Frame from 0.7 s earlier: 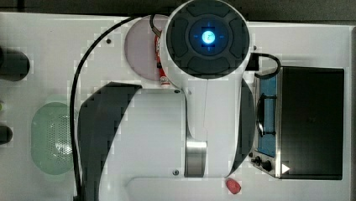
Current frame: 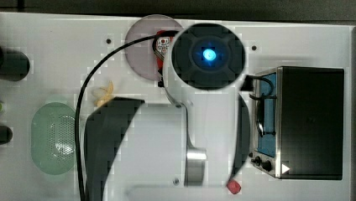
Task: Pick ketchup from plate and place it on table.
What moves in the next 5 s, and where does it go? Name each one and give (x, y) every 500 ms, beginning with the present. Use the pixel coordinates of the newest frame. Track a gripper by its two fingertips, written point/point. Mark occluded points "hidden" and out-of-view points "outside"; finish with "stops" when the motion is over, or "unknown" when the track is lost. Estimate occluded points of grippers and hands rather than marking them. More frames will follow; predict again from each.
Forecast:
gripper: (200, 109)/(173, 83) (185, 91)/(159, 73) (184, 77)/(159, 70) (185, 70)/(161, 66) (178, 68)/(157, 65) (176, 62)/(157, 60) (174, 56)/(159, 55) (183, 64)/(164, 62) (191, 70)/(170, 62) (196, 102)/(179, 92) (195, 123)/(181, 114)

